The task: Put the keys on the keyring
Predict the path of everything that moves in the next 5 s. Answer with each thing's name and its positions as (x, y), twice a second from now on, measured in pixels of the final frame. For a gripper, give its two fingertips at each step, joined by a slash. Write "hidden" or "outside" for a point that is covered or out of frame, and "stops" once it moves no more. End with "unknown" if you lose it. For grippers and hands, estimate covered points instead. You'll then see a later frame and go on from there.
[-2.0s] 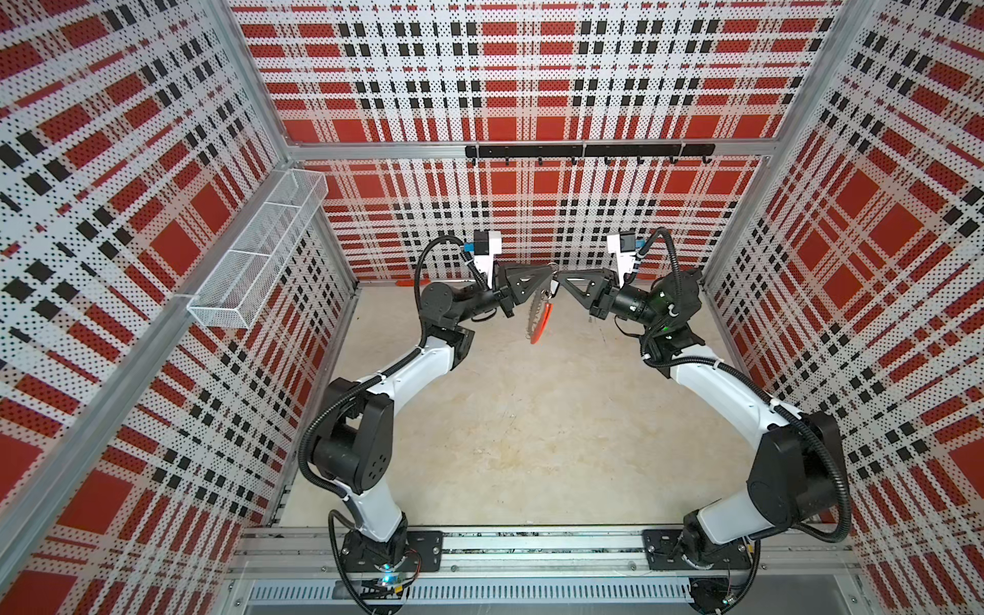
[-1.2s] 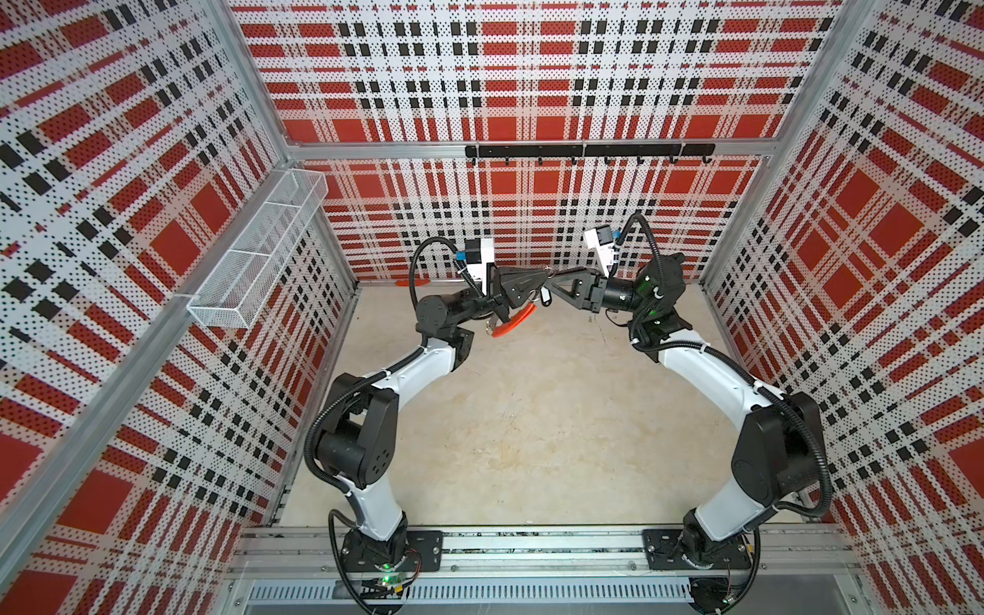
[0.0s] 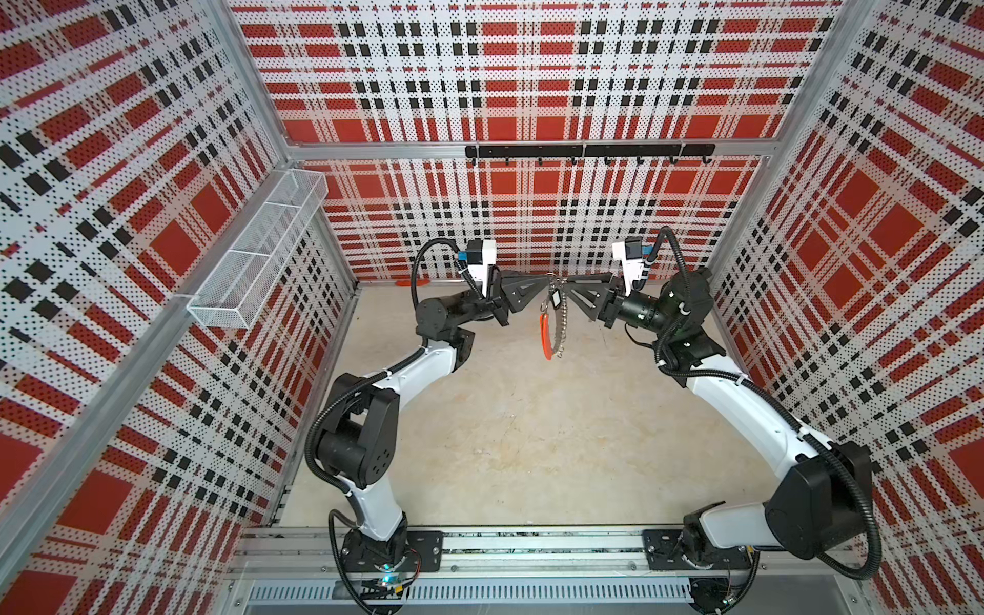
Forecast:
key with black tag: (557, 298) (555, 300) (552, 298) (550, 303) (561, 317) (557, 319) (552, 315) stops
robot's left gripper: (548, 279)/(548, 279) (549, 279)/(549, 280) (549, 279)/(549, 279) (543, 278)/(544, 286) (536, 290)/(537, 297) (538, 275)/(542, 281) (542, 284)/(545, 293) stops
robot's right gripper: (563, 287)/(567, 280) (558, 283)/(560, 276) (554, 278)/(554, 278) (552, 283)/(553, 283) (560, 295)/(560, 295) stops

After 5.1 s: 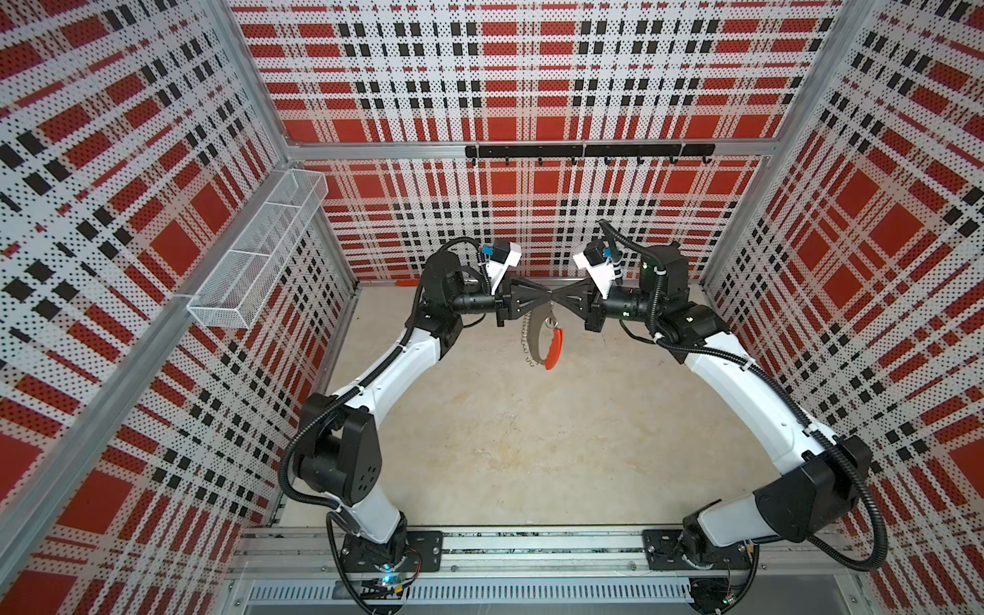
large grey keyring with red handle: (541, 334) (554, 330) (557, 324) (543, 321) (524, 297) (536, 306) (547, 315) (578, 332) (627, 349) (612, 366) (606, 367)
key with black tag: (550, 315) (554, 309) (560, 303) (555, 303) (550, 295) (555, 299) (560, 303) (587, 317) (635, 334) (597, 354) (584, 358)
robot's left gripper: (549, 292)/(550, 298) (549, 296)/(549, 296) (555, 284)/(555, 285) (559, 276)/(559, 277) (558, 269)/(558, 270) (556, 273)/(556, 273) (555, 278)/(556, 279) (584, 297)/(584, 297) (629, 316)/(629, 316) (583, 345)/(585, 346) (543, 324)/(572, 335)
robot's right gripper: (551, 296)/(552, 295) (551, 295)/(552, 294) (577, 287)/(584, 280) (555, 296)/(558, 290) (546, 289)/(546, 287) (552, 289)/(555, 286) (570, 299)/(585, 288) (637, 294)/(656, 296) (654, 301)/(671, 307) (643, 313)/(658, 320) (672, 315)/(696, 323)

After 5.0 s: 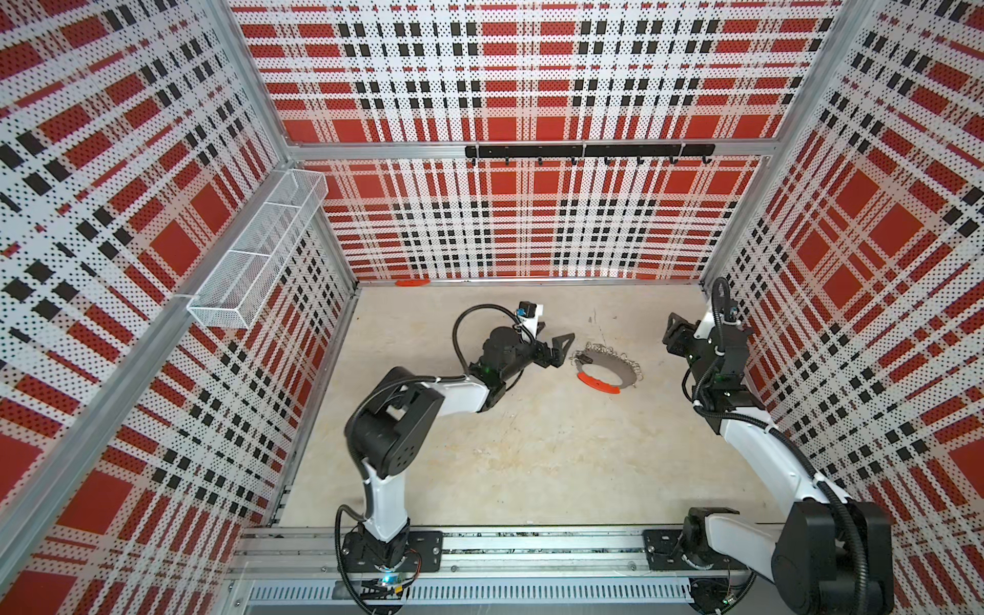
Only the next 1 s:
robot's left gripper: (543, 324)/(572, 335) (441, 331)/(476, 329) (385, 352)/(423, 342)
robot's right gripper: (672, 315)/(696, 323) (671, 361)/(699, 368) (660, 352)/(691, 358)

